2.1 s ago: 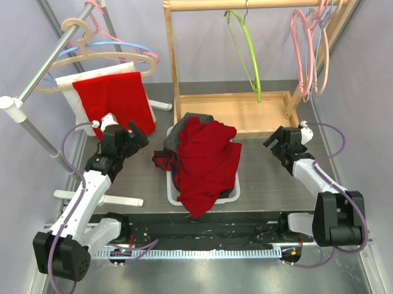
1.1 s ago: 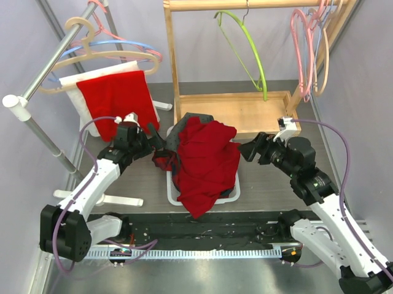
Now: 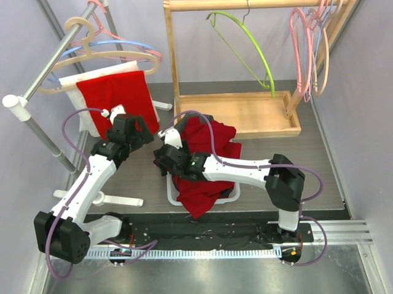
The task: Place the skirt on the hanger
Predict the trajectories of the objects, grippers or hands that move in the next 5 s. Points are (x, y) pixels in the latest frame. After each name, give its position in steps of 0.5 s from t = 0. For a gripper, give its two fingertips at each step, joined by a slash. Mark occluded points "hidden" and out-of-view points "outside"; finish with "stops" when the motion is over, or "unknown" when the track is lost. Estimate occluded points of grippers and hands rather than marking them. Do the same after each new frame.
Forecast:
red pleated skirt: (207, 162) (236, 162) (263, 162) (276, 162) (279, 161) (293, 159) (317, 157) (332, 159) stops
white laundry basket: (203, 165) (232, 163) (259, 163) (272, 164) (276, 163) (291, 160) (312, 160) (325, 162) stops
robot's left gripper: (129, 145)/(149, 135) (129, 148)/(149, 138) (133, 150)/(152, 140) (134, 150)/(153, 141) (135, 150)/(155, 141) (138, 152)/(157, 142) (138, 152)/(157, 142) (146, 155)/(164, 146) (161, 158)/(179, 153) (169, 146)/(185, 141) (175, 133)/(190, 130)
robot's right gripper: (165, 164)/(182, 157) (179, 168)/(196, 164) (225, 159)/(243, 160) (212, 150)/(231, 148) (221, 177)/(230, 176) (236, 159)/(246, 162) (262, 151)/(271, 155) (257, 151)/(269, 155) (236, 148)/(249, 150) (240, 139)/(252, 142) (241, 133)/(253, 136)

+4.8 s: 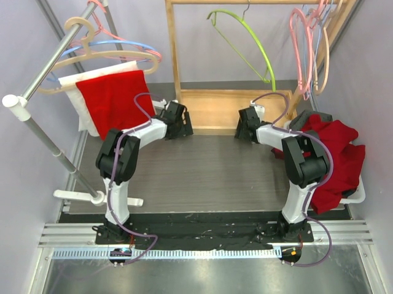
red pleated skirt: (332, 159) (332, 159) (332, 159) (332, 159) (332, 159) (330, 159) (322, 161) (309, 155) (292, 137) (260, 130) (225, 151)
robot's left gripper: (174, 137)/(189, 133) (169, 142)/(187, 139) (162, 144)/(181, 139) (161, 149)/(180, 144) (161, 150)/(180, 145) (161, 151)/(180, 146) (159, 149)/(178, 145) (151, 146)/(172, 141) (148, 142)/(169, 137) (148, 137)/(170, 131) (149, 141)/(170, 136)
robot's right gripper: (241, 136)/(253, 139) (242, 133)/(255, 136) (266, 129)/(288, 138) (286, 151)/(304, 163) (309, 151)/(327, 169) (318, 166)/(320, 168) (332, 144)/(332, 144) (329, 108)/(329, 108) (292, 83)/(292, 83) (241, 78)/(241, 78) (213, 144)/(213, 144)

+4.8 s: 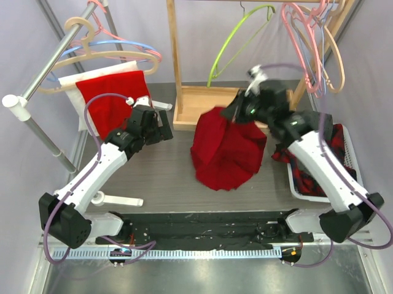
red pleated skirt: (228, 149) (220, 156) (219, 156) (218, 155) (214, 153) (208, 152) (208, 152) (207, 152) (206, 152) (206, 150) (205, 145)
robot's left gripper: (149, 138)/(170, 132) (151, 146)/(172, 141) (161, 151)/(181, 146) (183, 163)/(202, 161) (173, 156)/(194, 156) (179, 159)/(200, 162) (190, 171)/(210, 180) (190, 172)/(211, 180) (193, 179)/(213, 188) (198, 182)/(209, 186) (192, 174)/(192, 174)
robot's right gripper: (222, 113)/(222, 113) (189, 170)/(199, 168) (225, 153)/(242, 155) (246, 178)/(246, 178) (216, 169)/(216, 169) (221, 165)/(229, 164) (246, 168)/(262, 170) (249, 155)/(259, 157) (246, 153)/(246, 153) (245, 155)/(246, 155) (250, 154)/(250, 154)

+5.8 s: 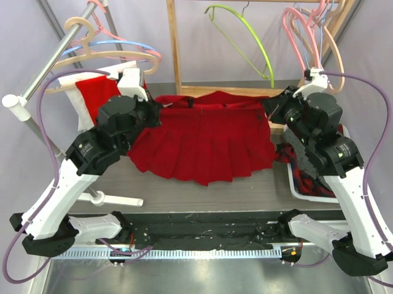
red pleated skirt: (204, 138) (208, 168) stops
light blue wire hanger: (312, 47) (312, 47) (312, 47) (312, 47) (312, 47) (312, 47) (312, 47) (314, 46) (312, 45) (296, 73) (274, 115)
robot's left gripper: (159, 103)/(159, 103) (177, 159)/(178, 159) (184, 158)/(184, 158) (185, 159)/(186, 159) stops
robot's right gripper: (264, 100)/(264, 100) (255, 167)/(255, 167) (256, 124)/(274, 128) (290, 63)/(306, 68) (329, 45)/(335, 47) (322, 40)/(326, 42) (318, 41)/(323, 42) (317, 38)/(317, 38) (321, 34)/(321, 34) (318, 65)/(318, 65) (293, 124)/(293, 124)

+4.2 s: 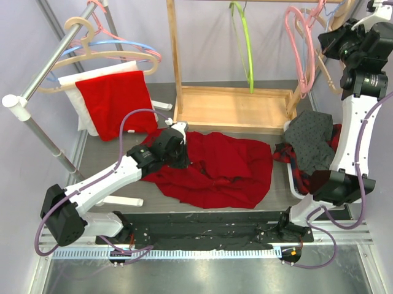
red pleated skirt: (209, 169) (209, 169) (208, 169) (207, 169) (204, 170) stops
light blue wire hanger: (311, 45) (289, 87) (267, 129) (248, 160) (235, 170) (236, 169) (231, 167) (215, 167) (211, 170) (212, 166) (212, 166)
robot's left gripper: (188, 162)/(188, 162) (187, 161)/(188, 161) (187, 159)/(187, 159) (183, 154)/(183, 154) (176, 146)/(176, 146) (174, 142)/(174, 142) (177, 144)/(177, 144) (187, 155)/(188, 155) (182, 154)/(196, 160) (174, 136)/(191, 150) (174, 144)/(184, 151)
robot's right gripper: (322, 36)/(322, 36) (315, 81)/(315, 81) (275, 143)/(275, 143) (253, 158)/(253, 158) (244, 170)/(244, 170) (246, 169)/(246, 169) (238, 168)/(238, 168) (212, 165)/(212, 165) stops

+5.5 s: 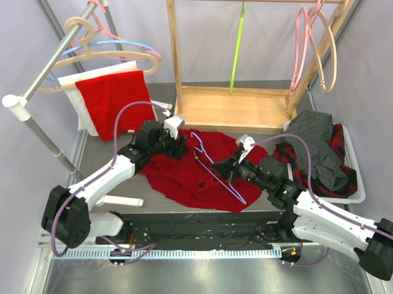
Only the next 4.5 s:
light blue wire hanger: (211, 166) (211, 166) (214, 167) (215, 168) (215, 167) (215, 166) (217, 163) (219, 160) stops
robot's left gripper: (178, 143)/(188, 150) (182, 139)/(192, 148) (186, 140)/(195, 151) (192, 144)/(198, 155) (191, 148)/(194, 151) (193, 150)/(193, 150) (194, 146)/(194, 146) (191, 139)/(199, 149) (167, 134)/(182, 142) (177, 130)/(189, 141)
robot's right gripper: (212, 164)/(212, 164) (209, 164)/(209, 164) (210, 165)/(210, 165) (212, 167)/(212, 167) (212, 165)/(212, 165) (216, 160)/(216, 160) stops

